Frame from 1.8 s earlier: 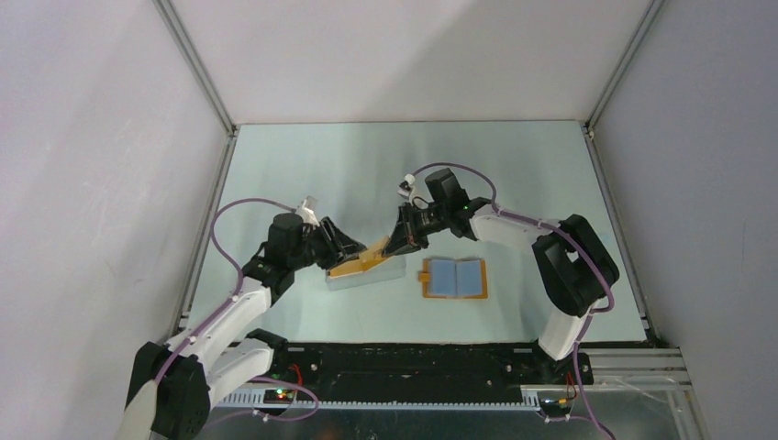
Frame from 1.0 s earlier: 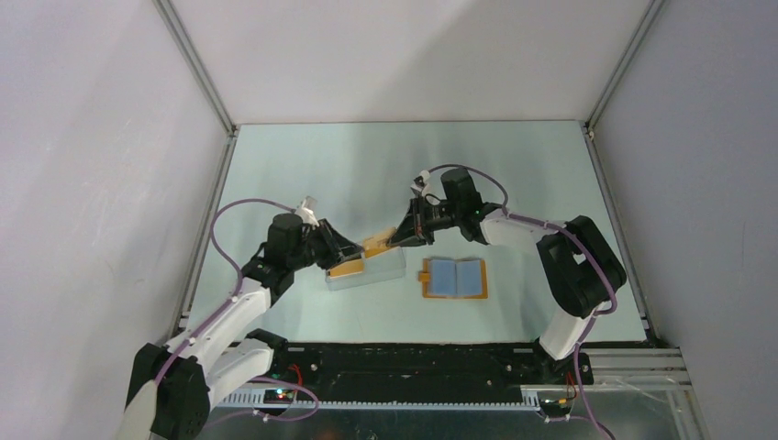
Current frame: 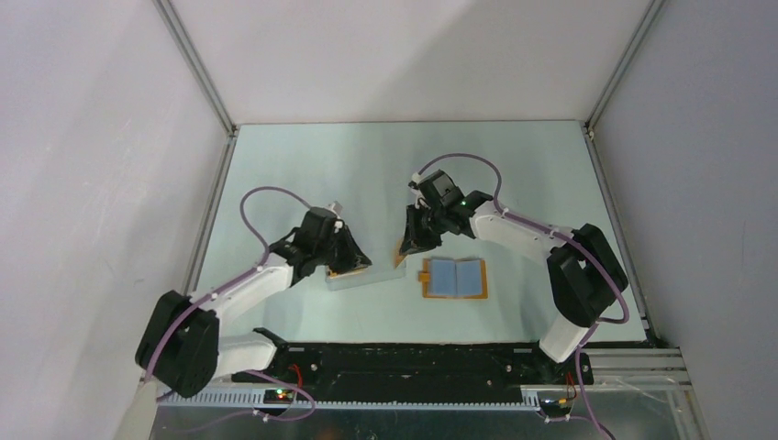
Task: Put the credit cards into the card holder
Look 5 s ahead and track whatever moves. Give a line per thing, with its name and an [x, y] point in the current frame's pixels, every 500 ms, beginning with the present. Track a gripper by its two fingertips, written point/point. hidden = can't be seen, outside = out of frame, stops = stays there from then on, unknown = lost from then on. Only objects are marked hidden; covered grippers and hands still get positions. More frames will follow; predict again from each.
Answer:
orange credit card: [400, 254] [387, 260] [382, 263] [382, 263] [382, 264] [385, 265] [389, 266] [391, 266] [393, 266] [390, 263] [387, 260]
robot's left gripper: [368, 263]/[369, 262] [378, 266]/[378, 266] [369, 266]/[377, 263] [365, 260]/[375, 257] [365, 260]/[374, 258] [371, 261]/[375, 260] [374, 260]/[375, 260] [377, 261]/[380, 260] [379, 261]/[382, 260] [386, 256]/[388, 255] [406, 250]/[407, 250]

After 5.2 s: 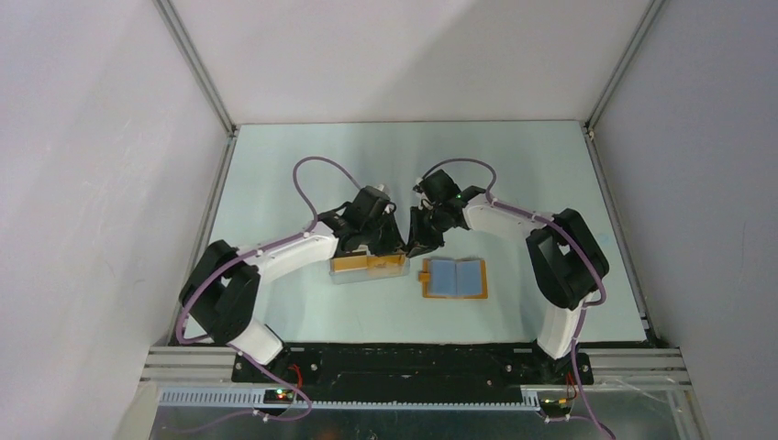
orange credit card: [387, 260] [383, 261] [376, 240] [395, 289] [401, 308] [402, 311] [449, 265] [465, 254] [462, 260] [460, 259] [461, 267]
robot's left gripper: [404, 250]/[406, 250] [388, 259]/[388, 259] [378, 240]/[378, 240] [393, 292]/[393, 292] [393, 307]/[393, 307] [394, 294]/[399, 300] [398, 268]/[418, 268] [436, 262]/[439, 262] [427, 272]/[427, 272] stops
robot's right gripper: [406, 255]/[408, 255] [402, 252]/[404, 252] [401, 232]/[418, 232] [415, 276]/[417, 270] [405, 305]/[405, 299] [399, 301]/[399, 301] [452, 252]/[452, 252] [469, 249]/[469, 249] [465, 255]/[465, 255] [461, 255]/[461, 255] [462, 263]/[462, 263]

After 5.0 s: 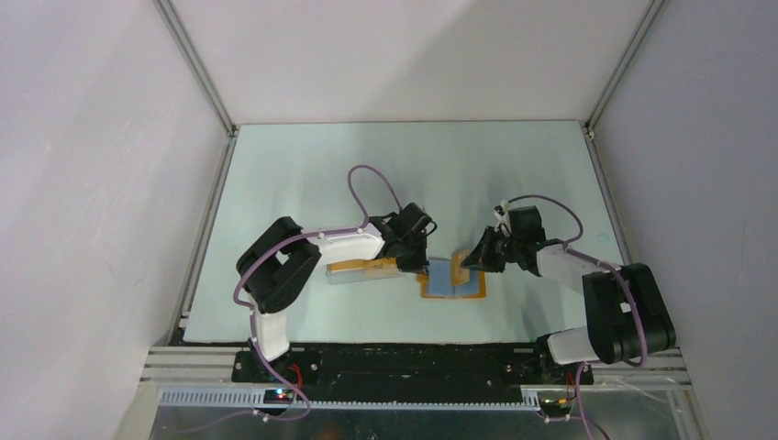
orange credit card: [461, 267] [461, 266] [462, 264] [462, 264] [463, 264] [459, 266] [458, 274] [455, 279] [449, 281] [450, 285] [440, 284]
robot's right gripper: [462, 264]/[462, 264] [462, 263]/[462, 263] [463, 260]/[463, 260] [464, 257]/[464, 257] [466, 258]/[466, 258] [462, 260]/[462, 260] [460, 273]/[460, 273] [457, 278]/[457, 278] [449, 277]/[450, 278] [444, 278]/[458, 285] [437, 278]/[447, 284]

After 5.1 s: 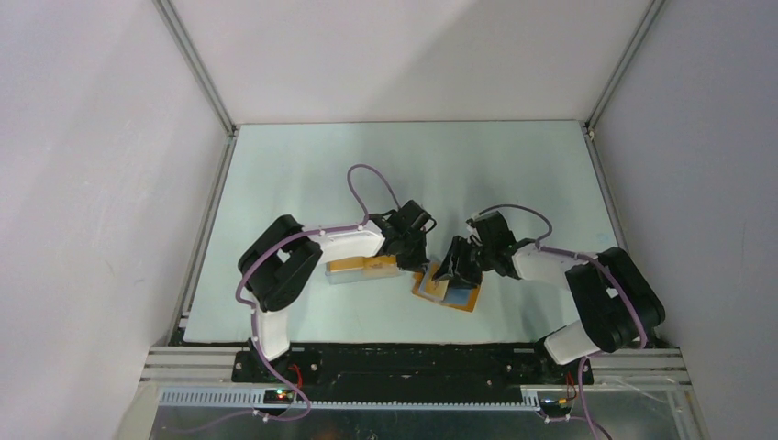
orange card holder with blue sleeves: [447, 284] [451, 275] [453, 276] [450, 276] [442, 279] [435, 284] [432, 287] stops
robot's left gripper: [427, 271]/[427, 271] [426, 271]/[426, 271] [426, 272]/[426, 272] [426, 272]/[426, 272] [427, 273]/[427, 273] [419, 281]/[419, 281] [416, 295]/[416, 295] [410, 293]/[410, 293] [394, 289]/[394, 289] [409, 292]/[409, 292] [412, 298]/[412, 298]
robot's right gripper: [433, 278]/[444, 284] [429, 262]/[450, 268] [456, 258]/[478, 265] [468, 267]/[486, 280] [442, 266]/[455, 275] [427, 275]/[439, 282] [425, 280]/[436, 285] [424, 280]/[435, 286] [424, 278]/[435, 283] [426, 286]/[432, 288] [424, 288]/[428, 290]

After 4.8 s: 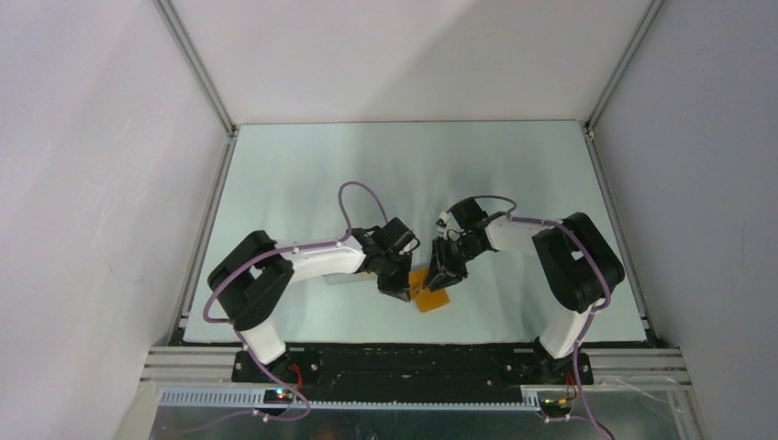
robot's left gripper: [410, 299]/[410, 299] [413, 298]/[413, 298] [415, 297]/[415, 297] [417, 295]/[417, 295] [417, 295]/[417, 295] [413, 283]/[417, 283] [419, 272]/[419, 272] stops

